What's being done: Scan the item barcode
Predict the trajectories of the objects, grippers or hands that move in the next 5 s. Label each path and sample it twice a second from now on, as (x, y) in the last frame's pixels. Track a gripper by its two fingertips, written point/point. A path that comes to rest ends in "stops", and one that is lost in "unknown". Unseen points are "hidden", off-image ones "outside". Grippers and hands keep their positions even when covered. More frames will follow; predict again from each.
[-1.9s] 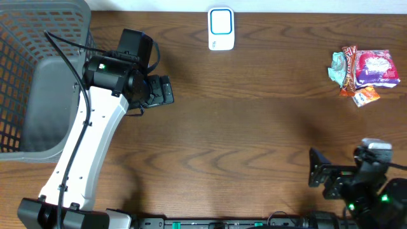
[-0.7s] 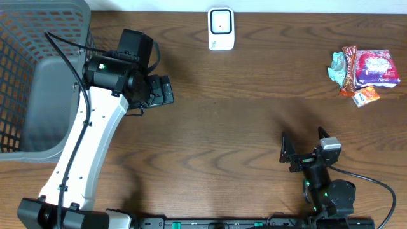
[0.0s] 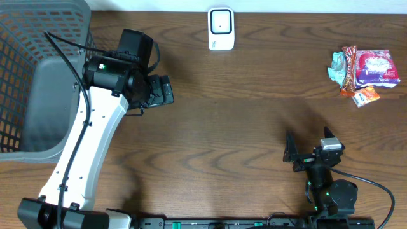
left gripper: (127, 81)/(167, 78) (127, 81)/(167, 78) (127, 81)/(167, 78) (127, 81)/(167, 78) (127, 81)/(167, 78) (127, 81)/(167, 78) (126, 84)/(165, 79) (121, 106)/(160, 103) (111, 125)/(149, 123) (102, 132)/(139, 129) (107, 130)/(141, 126)

